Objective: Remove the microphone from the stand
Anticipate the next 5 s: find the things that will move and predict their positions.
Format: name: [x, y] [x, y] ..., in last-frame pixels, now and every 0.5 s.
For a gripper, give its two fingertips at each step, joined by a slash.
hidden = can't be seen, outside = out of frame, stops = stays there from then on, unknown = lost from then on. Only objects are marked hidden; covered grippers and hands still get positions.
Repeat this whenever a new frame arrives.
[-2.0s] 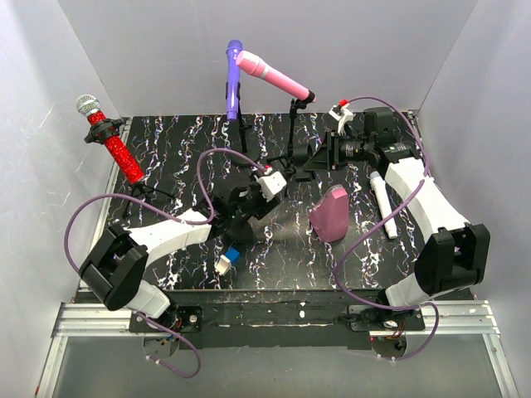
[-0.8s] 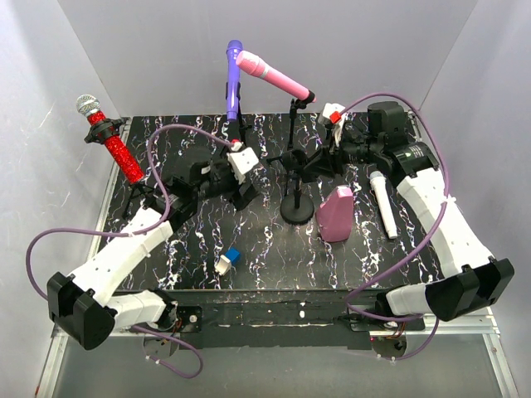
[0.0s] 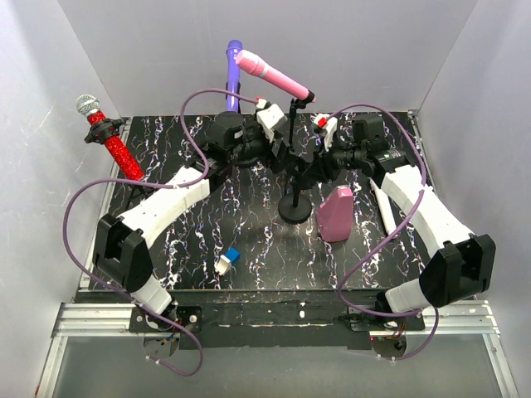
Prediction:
pink microphone: [274, 76] [274, 76] [274, 76] [274, 76] [274, 76] [274, 76] [274, 76] [273, 76] [270, 76] [273, 75] [258, 59]
black round-base stand with ring clip: [295, 189] [295, 189] [295, 188] [310, 182] [331, 166] [344, 145] [346, 139] stops
robot's left gripper: [283, 136]/[298, 156] [271, 126]/[288, 149] [239, 141]/[257, 166] [235, 141]/[253, 166] [235, 143]/[253, 167] [230, 144]/[249, 167] [231, 144]/[250, 168] [240, 114]/[263, 136] [249, 75]/[275, 78] [255, 70]/[272, 67] [264, 58]/[276, 56]
robot's right gripper: [303, 175]/[305, 171] [298, 179]/[310, 166] [298, 170]/[304, 165] [312, 171]/[319, 166] [335, 150]/[344, 147] [346, 125]/[356, 123] [350, 114]/[370, 109] [332, 99]/[344, 84] [299, 110]/[309, 91] [296, 108]/[305, 93] [296, 109]/[303, 97]

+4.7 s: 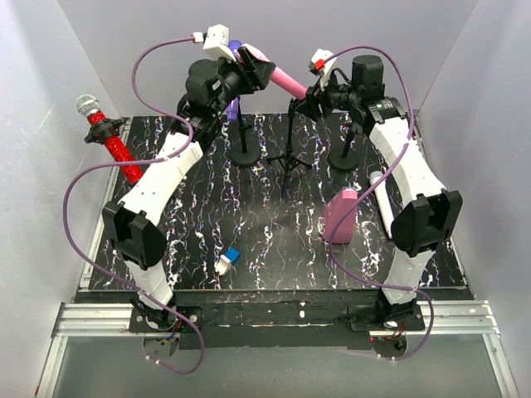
pink microphone: [275, 74] [244, 46] [228, 40] [236, 69] [248, 98] [264, 98] [288, 93] [399, 93] [405, 170] [403, 192] [402, 202]
robot's left gripper: [259, 66]/[273, 63] [263, 49]/[274, 46] [213, 15]/[226, 14] [231, 58]/[242, 63] [246, 84]/[255, 90] [251, 89]/[260, 95] [243, 82]/[261, 96] [239, 83]/[258, 99] [238, 90]/[257, 105] [238, 96]/[257, 112] [247, 104]/[264, 124]
robot's right gripper: [296, 108]/[303, 97] [296, 107]/[303, 96] [295, 113]/[306, 98] [296, 107]/[308, 90] [254, 125]/[261, 108] [245, 117]/[249, 110] [279, 102]/[285, 96] [389, 93]/[401, 91] [400, 177]/[409, 175] [398, 204]/[407, 203] [395, 206]/[410, 205]

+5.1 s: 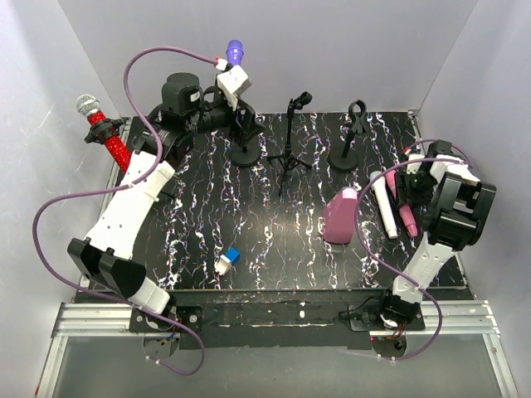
purple microphone: [233, 80] [233, 80] [233, 80] [236, 80] [243, 106] [253, 141] [244, 146] [244, 146] [245, 147] [248, 147] [250, 144]
black round-base stand with angled clip: [243, 130] [243, 130] [243, 130] [241, 129] [248, 164] [251, 193] [250, 196] [250, 196] [250, 196] [251, 196] [257, 195]
robot's left gripper: [248, 106]/[265, 127] [220, 69]/[248, 87] [223, 91]/[246, 97] [231, 95]/[243, 98] [235, 121]/[244, 128] [245, 153]/[250, 163] [245, 129]/[254, 154] [258, 124]/[266, 144] [263, 134]/[268, 150] [266, 139]/[271, 149] [264, 132]/[271, 140]
robot's right gripper: [396, 207]/[411, 207] [400, 175]/[418, 177] [401, 147]/[420, 150] [396, 156]/[413, 159] [376, 148]/[390, 148] [336, 164]/[345, 153] [329, 170]/[339, 158] [302, 175]/[308, 160] [271, 185]/[277, 169] [257, 200]/[264, 184] [247, 186]/[256, 170]

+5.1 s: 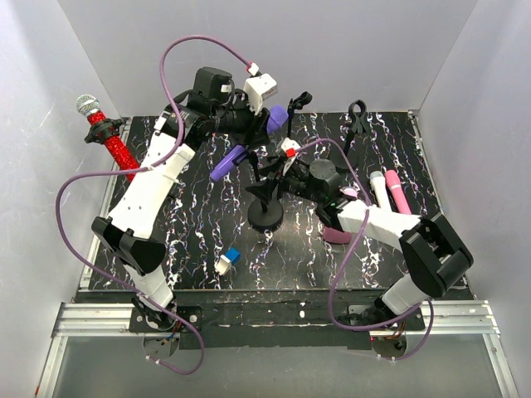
purple microphone: [250, 143] [251, 143] [248, 131] [241, 103] [232, 82] [246, 82] [260, 81] [264, 84] [280, 81] [331, 92] [395, 148]
robot's left gripper: [263, 132]/[270, 140] [265, 132]/[272, 140] [264, 132]/[271, 140] [262, 101]/[270, 111] [235, 66]/[246, 75] [235, 61]/[247, 70] [266, 64]/[276, 71] [271, 71]/[280, 77] [266, 68]/[284, 81] [264, 67]/[283, 87] [262, 75]/[286, 96]
robot's right gripper: [245, 186]/[255, 171] [246, 173]/[251, 167] [248, 171]/[248, 171] [249, 169]/[250, 168] [245, 184]/[254, 171] [269, 170]/[283, 146] [255, 119]/[270, 99] [250, 104]/[263, 91] [256, 101]/[264, 94] [331, 80]/[343, 73] [408, 141]/[420, 139]

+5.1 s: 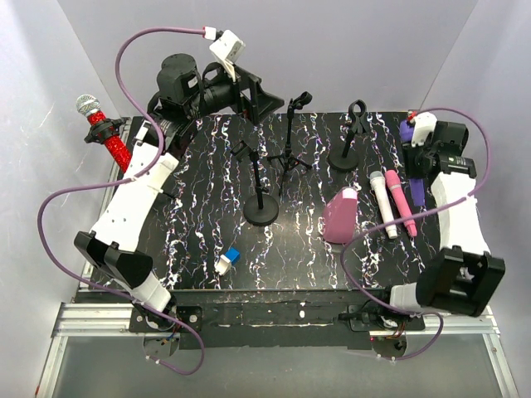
purple microphone: [412, 163] [418, 184] [412, 200] [413, 202] [416, 202] [417, 202] [417, 202] [418, 202] hidden hidden [418, 202]
robot's left gripper: [262, 80]/[285, 101] [249, 72]/[278, 86] outside outside outside outside [178, 37]/[208, 22] [181, 83]/[216, 98] [195, 127]/[225, 145] [196, 127]/[223, 148] [209, 134]/[232, 153]
robot's right gripper: [406, 170]/[417, 167] [413, 191]/[423, 188] [408, 206]/[417, 204] [411, 208]/[420, 206] [416, 209]/[427, 206] [416, 209]/[427, 206] [421, 194]/[438, 191] [393, 162]/[411, 158] [311, 180]/[323, 164] [281, 194]/[290, 185] [279, 192]/[288, 184]

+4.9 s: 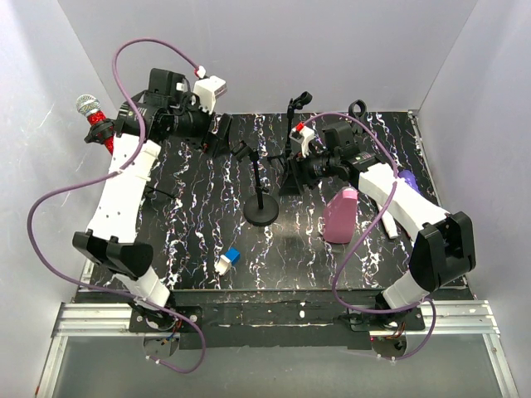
robot's left gripper: [205, 136]/[231, 151] [230, 137]/[247, 158] [244, 147]/[253, 156] [243, 146]/[247, 149] [241, 141]/[245, 143] [234, 136]/[238, 137] [236, 136]/[240, 137] [239, 138]/[243, 139] [237, 144]/[241, 145] [235, 148]/[239, 150] [233, 151]/[237, 153]
robot's right gripper: [279, 192]/[288, 184] [279, 192]/[287, 184] [273, 196]/[281, 188] [271, 198]/[277, 190] [266, 190]/[268, 180] [263, 182]/[263, 178] [264, 178]/[264, 178] [269, 192]/[267, 176] [266, 164]/[275, 147] [267, 198]/[276, 195] [259, 191]/[264, 190]

